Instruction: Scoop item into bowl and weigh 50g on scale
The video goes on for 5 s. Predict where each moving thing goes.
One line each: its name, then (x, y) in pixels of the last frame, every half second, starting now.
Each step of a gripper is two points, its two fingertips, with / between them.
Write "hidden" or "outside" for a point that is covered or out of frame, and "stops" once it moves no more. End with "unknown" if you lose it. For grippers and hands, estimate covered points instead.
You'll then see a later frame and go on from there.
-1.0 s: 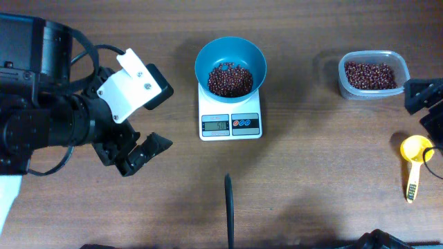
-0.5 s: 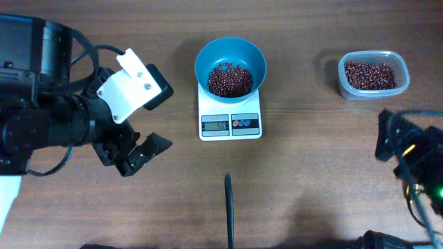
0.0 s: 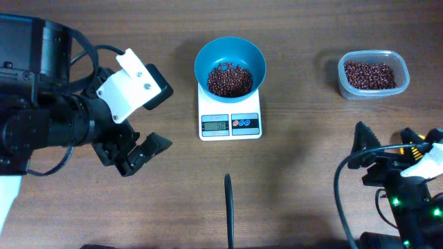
left gripper: (138, 84)/(172, 142) (138, 84)/(172, 142) (138, 84)/(172, 142) (138, 84)/(172, 142) (138, 84)/(172, 142) (138, 84)/(172, 142) (138, 84)/(172, 142) (138, 84)/(172, 142) (138, 84)/(172, 142) (136, 97)/(170, 152) (123, 117)/(164, 162)
right gripper: (360, 122)/(406, 129) (350, 125)/(401, 126) (340, 123)/(391, 118) (332, 124)/(381, 116) stops

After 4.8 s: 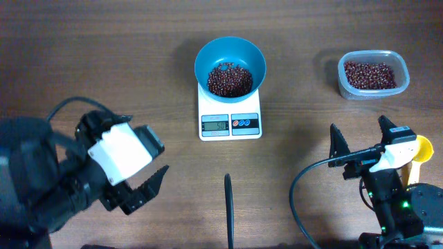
left gripper: (132, 117)/(168, 166) (111, 117)/(157, 156) (98, 120)/(150, 148) (81, 119)/(138, 133) (76, 121)/(133, 128) (84, 128)/(136, 132) stops

